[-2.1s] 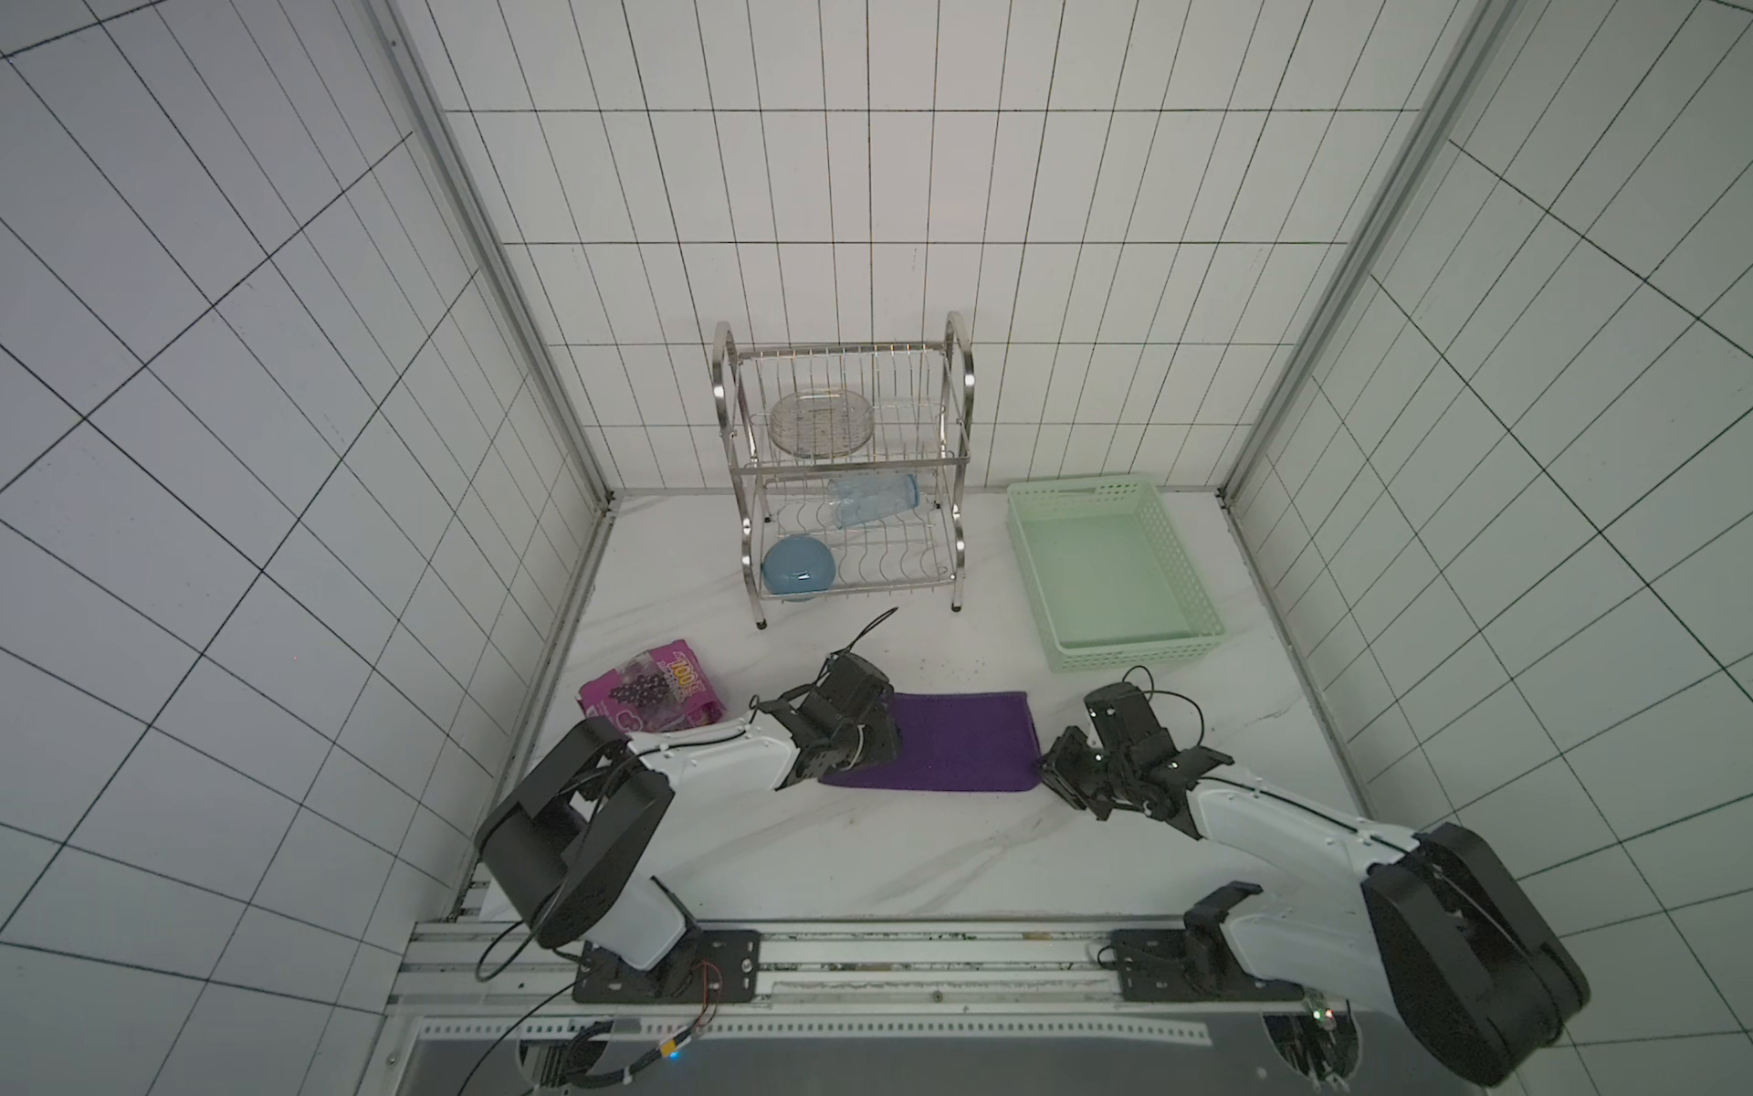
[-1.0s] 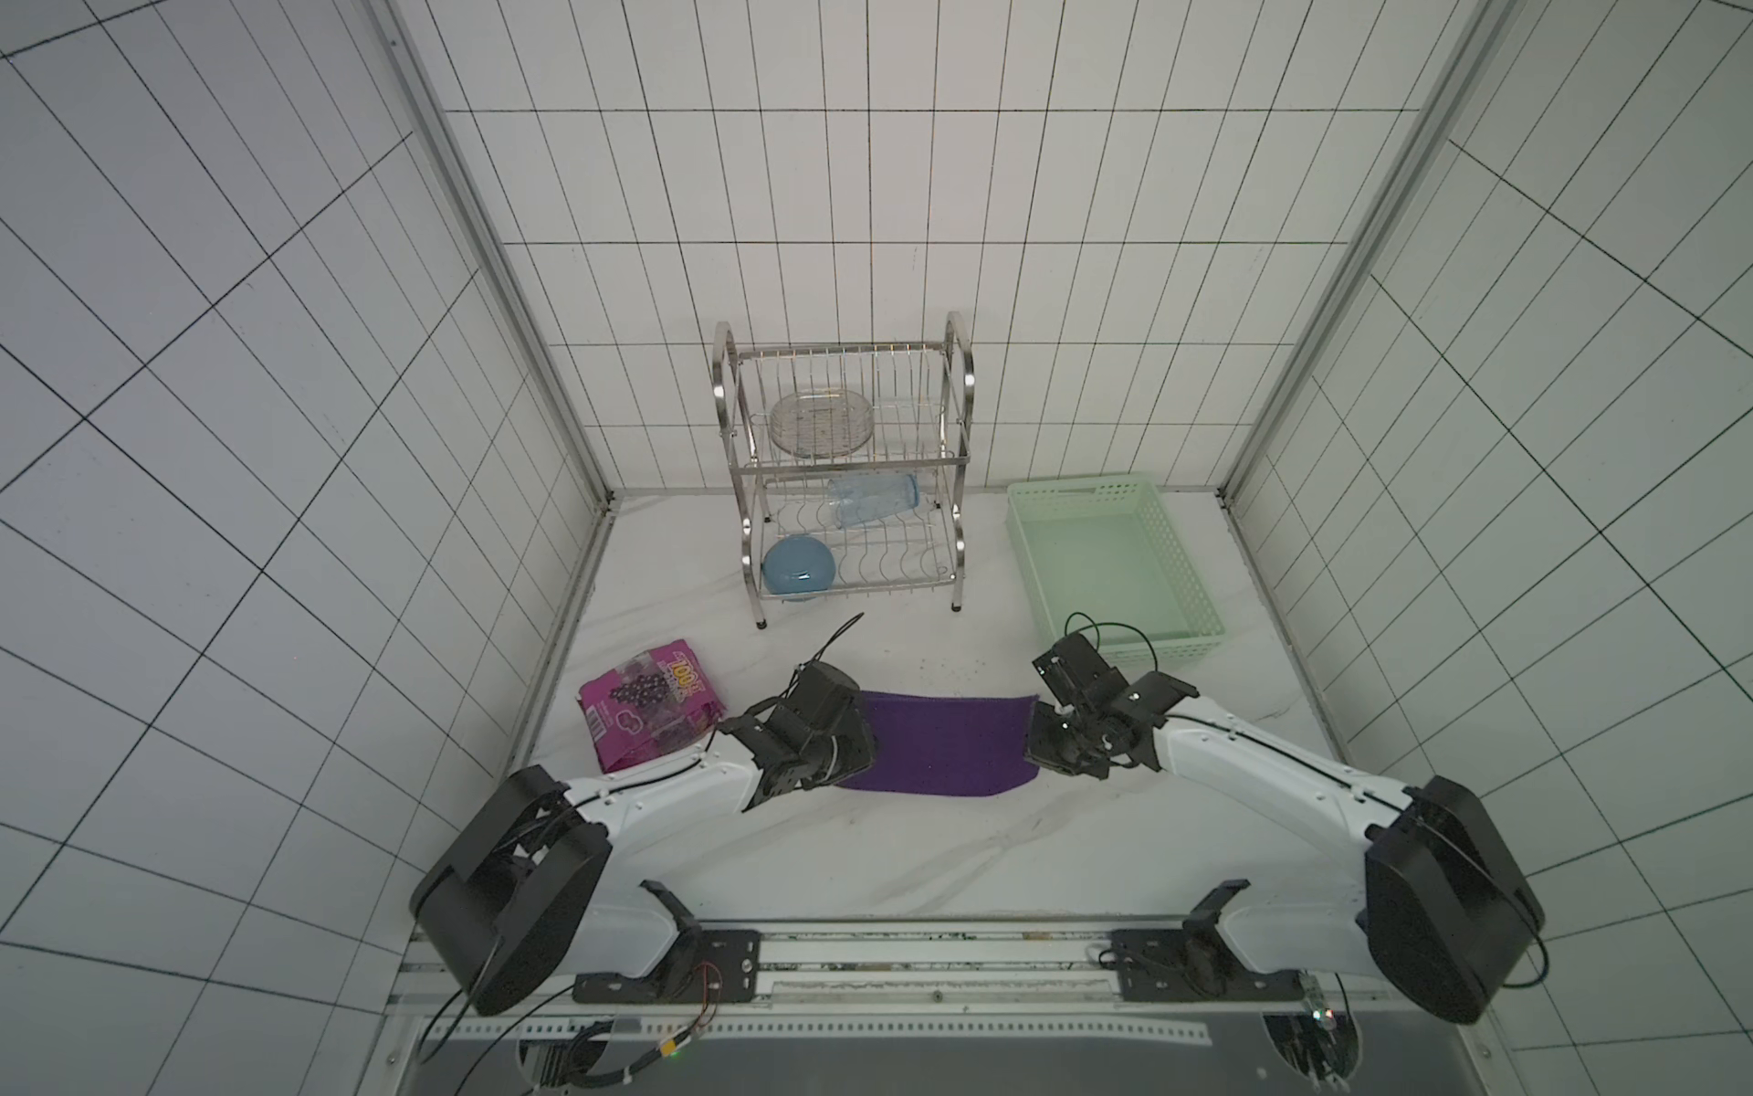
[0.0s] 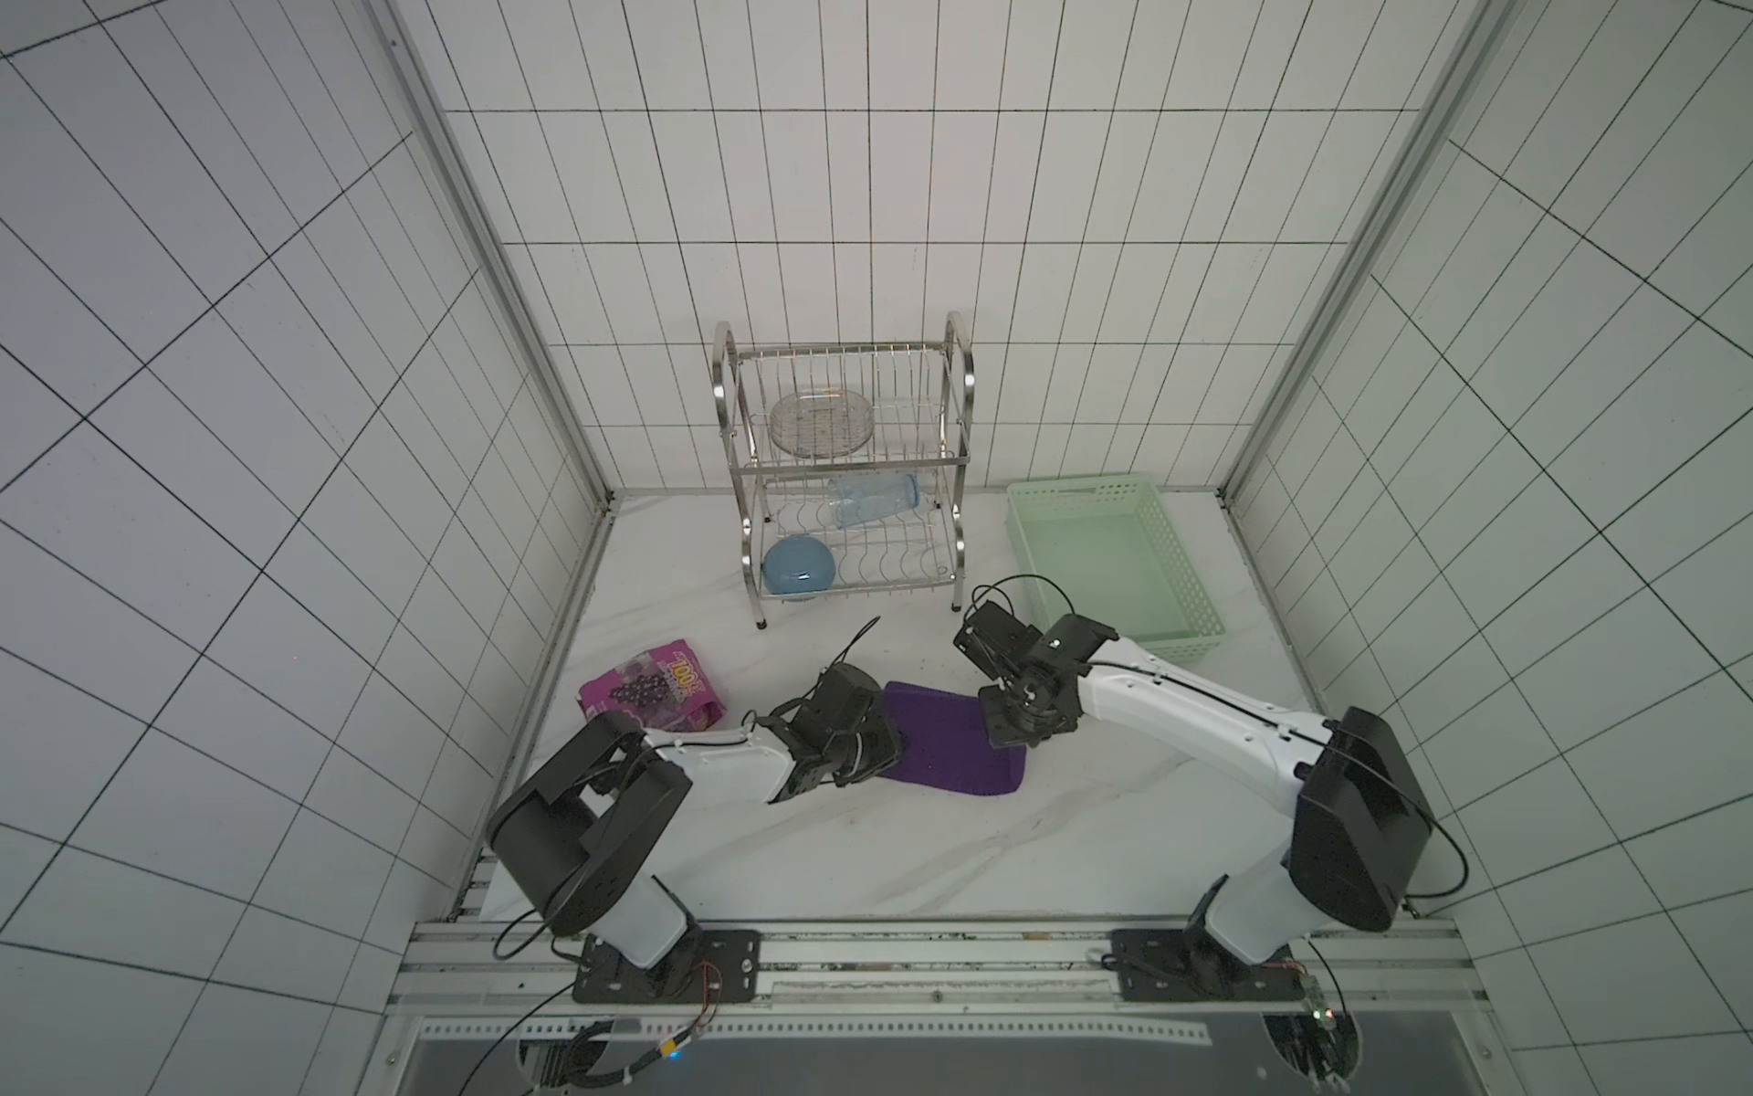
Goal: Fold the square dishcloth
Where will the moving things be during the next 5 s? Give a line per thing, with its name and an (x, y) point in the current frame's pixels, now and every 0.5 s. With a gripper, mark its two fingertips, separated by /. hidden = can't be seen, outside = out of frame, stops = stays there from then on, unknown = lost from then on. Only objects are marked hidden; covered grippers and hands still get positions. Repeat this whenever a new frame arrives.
purple dishcloth: (950, 737) (939, 737) (934, 737) (928, 735) stops
robot's left gripper: (895, 751)/(908, 743) (863, 730)/(879, 716) (857, 755)/(868, 744) (869, 758)/(876, 752) (867, 761)/(873, 755) (849, 765)/(856, 758) (833, 763)/(841, 755) (816, 760)/(828, 748) (813, 748)/(833, 730) (832, 757)/(857, 739) (855, 758)/(874, 745)
robot's right gripper: (1013, 728)/(1014, 728) (982, 719)/(983, 719) (953, 705)/(954, 705) (920, 697)/(921, 696) (908, 713)/(910, 713) (895, 714)/(897, 713) (887, 718)/(888, 717) (873, 741)/(888, 734) (895, 735)/(925, 723) (951, 769)/(977, 761) (950, 776)/(977, 767)

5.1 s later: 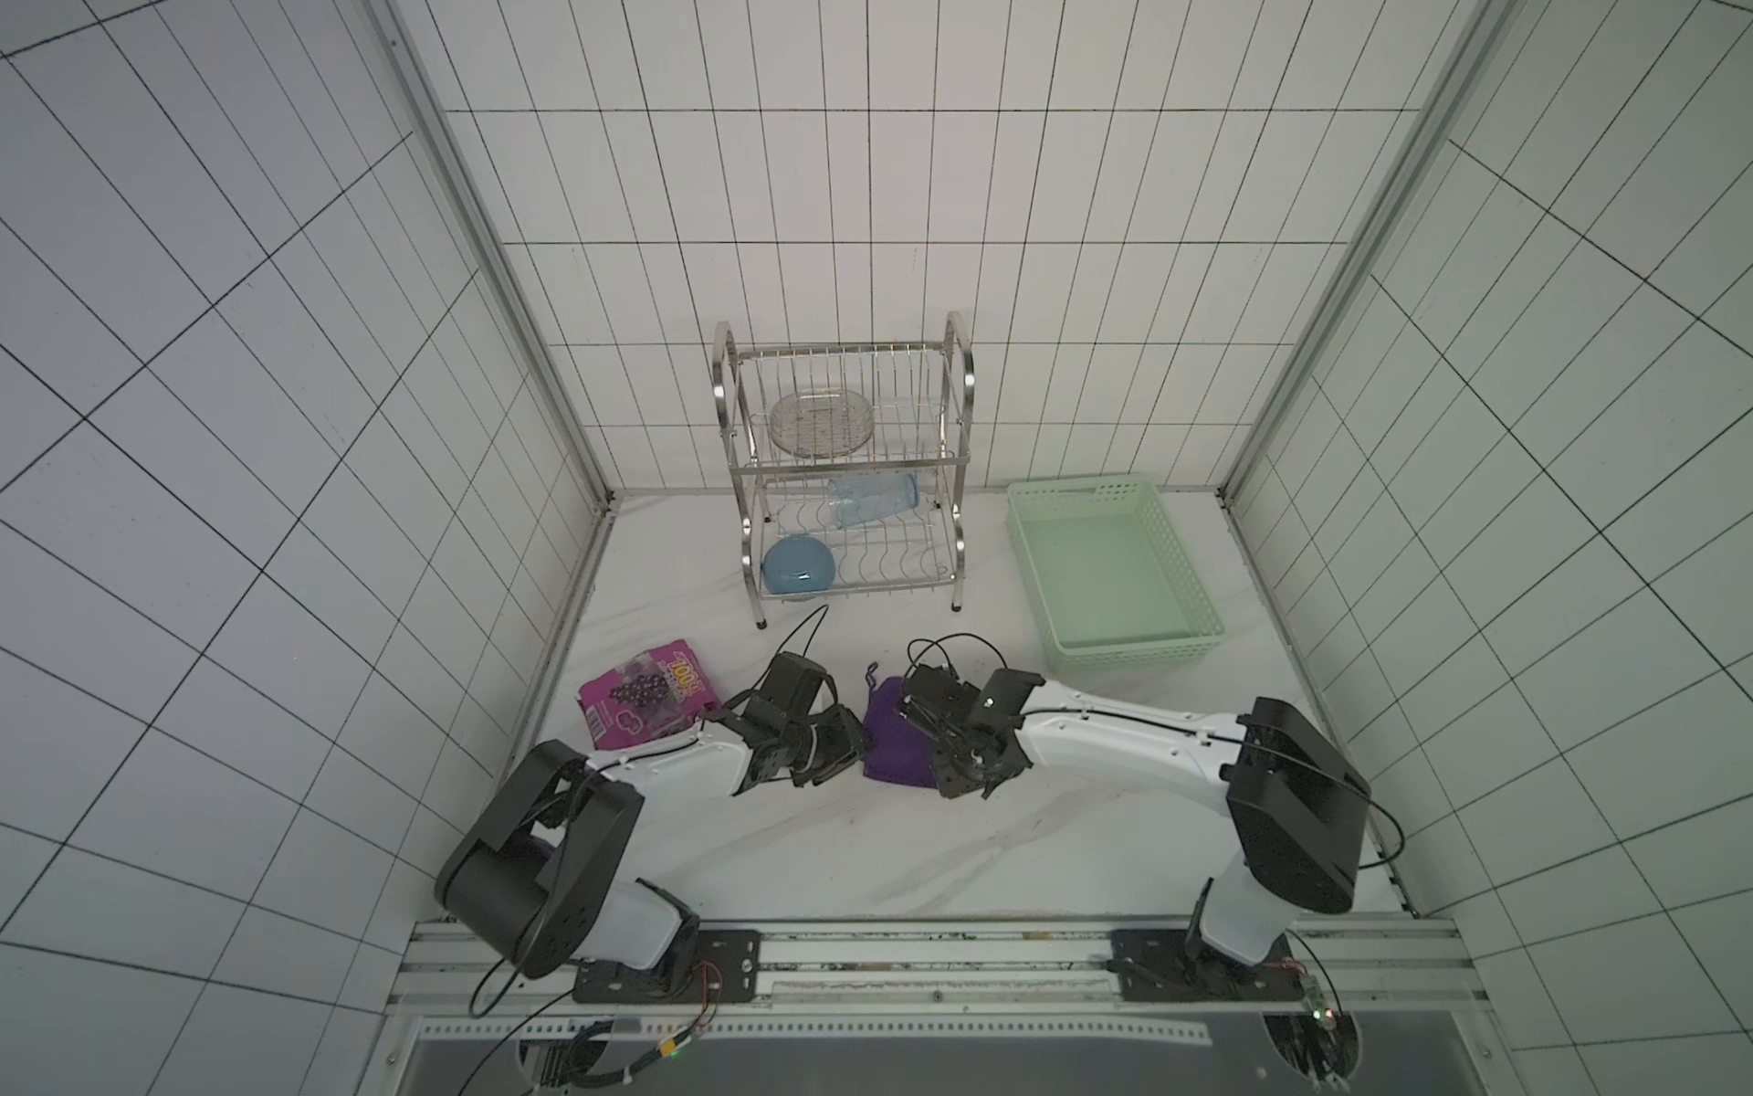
robot's left gripper: (854, 758)/(877, 743) (860, 752)/(875, 742) (869, 747)/(871, 746) (873, 746)/(875, 745) (877, 741)/(879, 740) (877, 741)/(879, 740) (877, 740)/(879, 740) (877, 740)/(879, 740) (888, 736)/(889, 735) (905, 752)/(906, 751) (904, 772)/(906, 771)
robot's right gripper: (950, 776)/(977, 767) (946, 779)/(974, 770) (941, 789)/(969, 778) (949, 776)/(967, 767) (951, 780)/(972, 770) (948, 784)/(973, 771) (945, 786)/(971, 772) (960, 772)/(962, 770) (977, 764)/(979, 763) stops

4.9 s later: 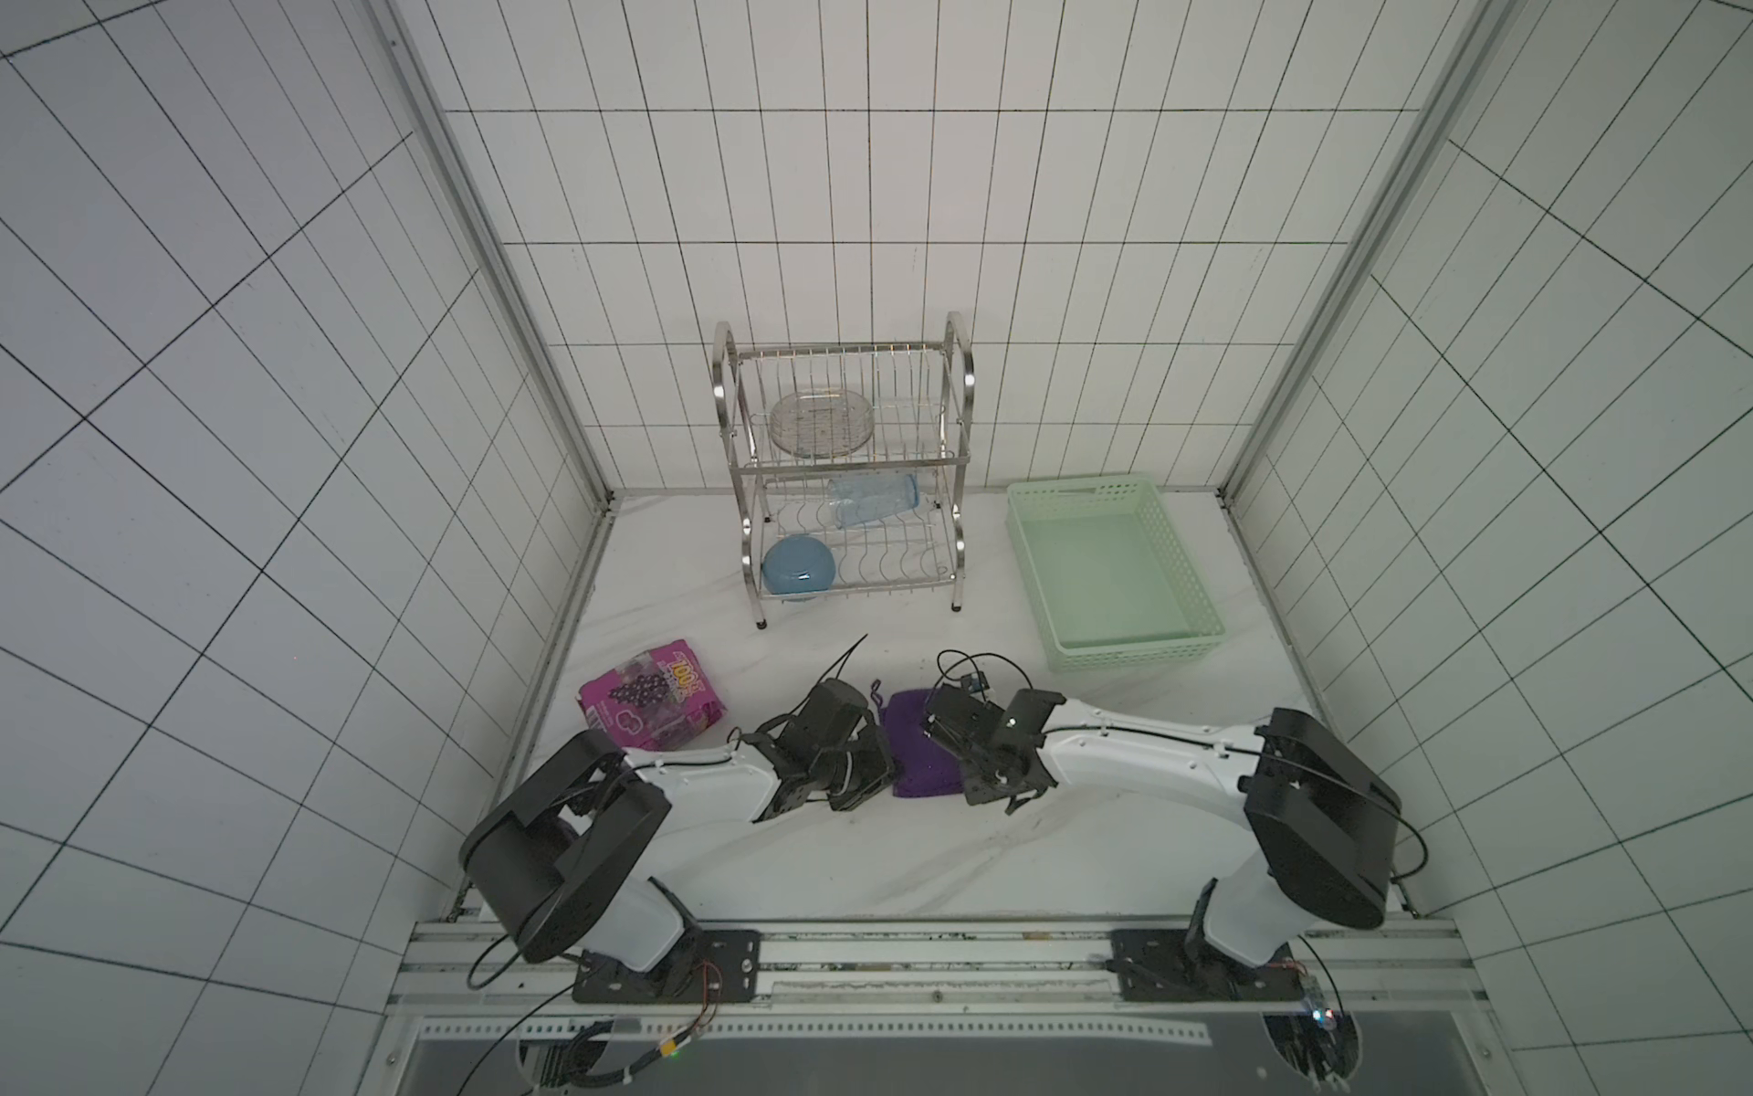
robot's left gripper: (902, 772)/(903, 771) (906, 773)/(908, 772) (907, 775)/(908, 774) (899, 780)/(912, 771) (888, 757)/(907, 746) (910, 764)/(922, 759) (914, 767)/(921, 763) (901, 761)/(917, 753) (907, 716)/(921, 709) stops
robot's right gripper: (988, 774)/(1004, 770) (980, 760)/(1008, 757) (992, 780)/(1021, 779) (999, 771)/(1022, 771) (1006, 757)/(1016, 757) (984, 763)/(988, 763) (990, 785)/(1000, 786) (1012, 758)/(1027, 759) (981, 725)/(987, 726) (975, 724)/(982, 726) (978, 744)/(988, 748)

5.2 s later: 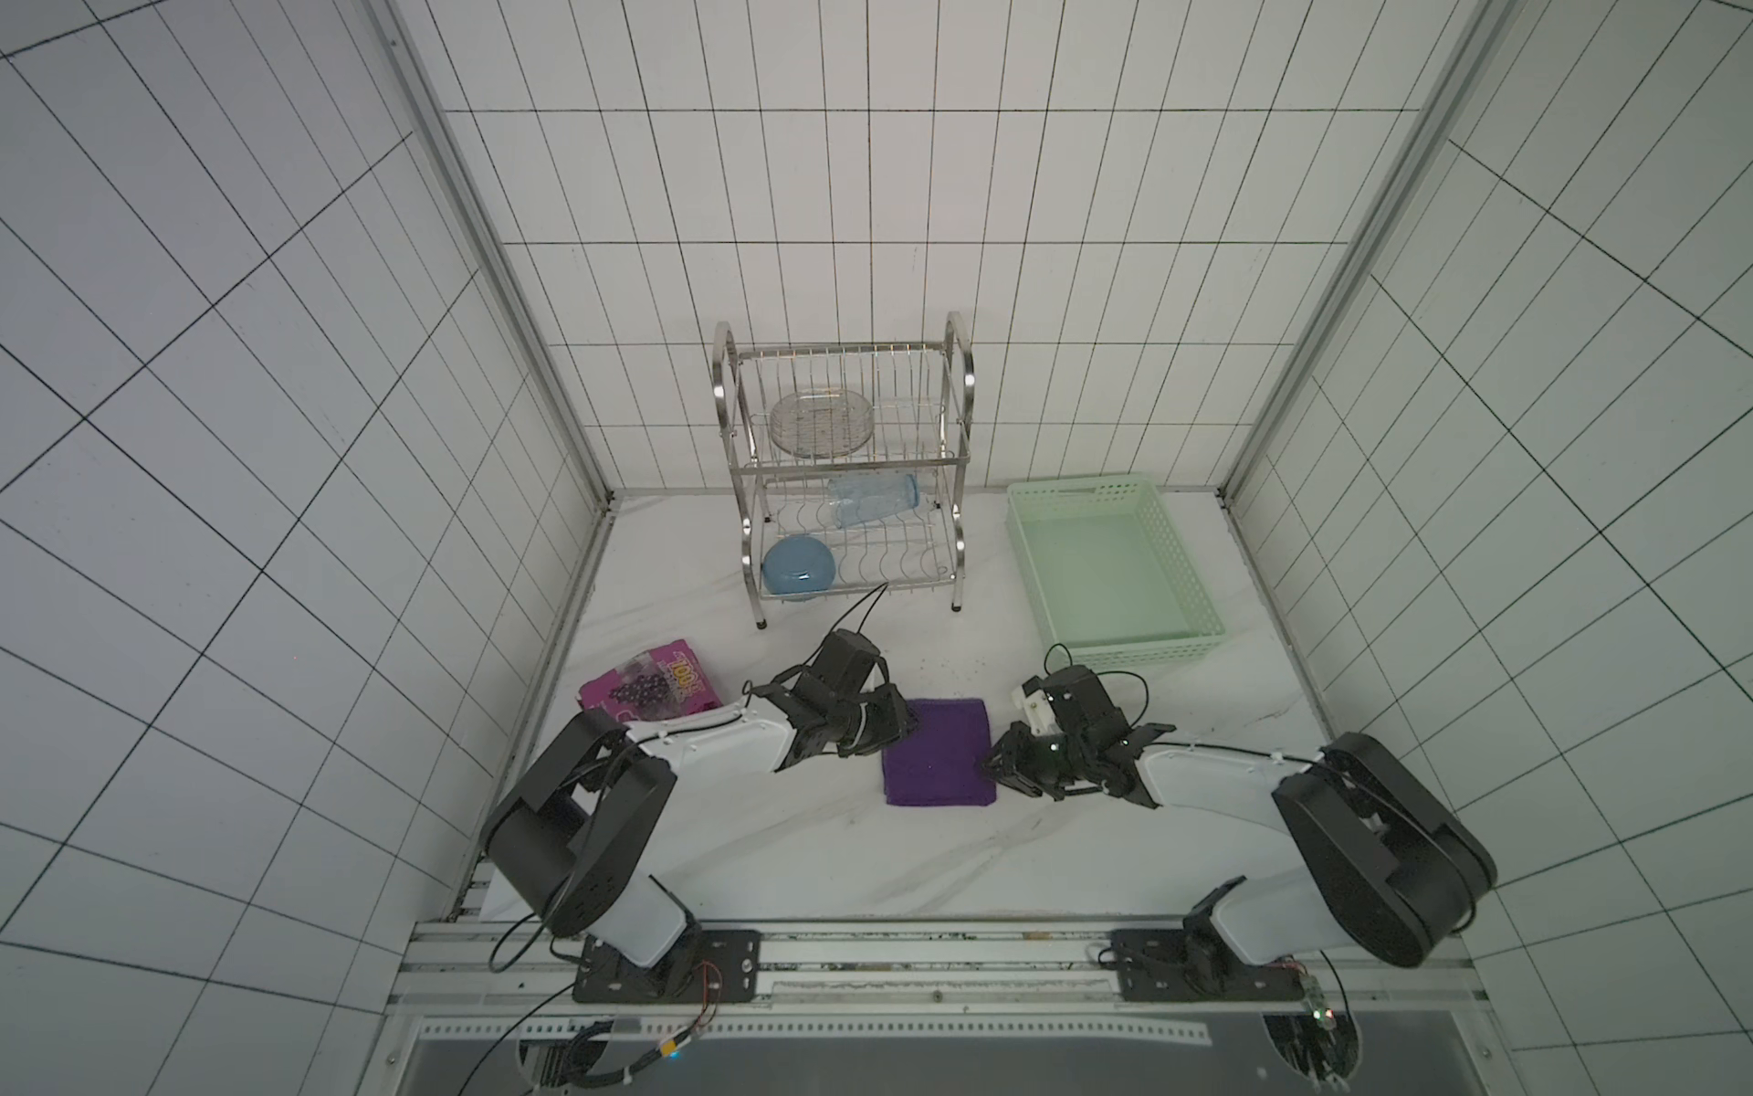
robot's left gripper: (904, 729)/(920, 722) (897, 750)/(910, 744) (899, 747)/(910, 741) (900, 745)/(912, 739) (885, 741)/(897, 735) (870, 702)/(892, 692) (700, 636)/(770, 613) (639, 655)/(709, 637) (645, 636)/(711, 618) (665, 617)/(729, 608) (664, 619)/(728, 609)
robot's right gripper: (974, 767)/(982, 772) (959, 755)/(965, 761) (953, 758)/(958, 762) (944, 777)/(948, 780) (954, 776)/(959, 780) (995, 708)/(1021, 715) (1152, 634)/(1232, 659) (1208, 666)/(1282, 698) (1181, 644)/(1247, 669) (1160, 628)/(1224, 644) (1158, 631)/(1222, 646)

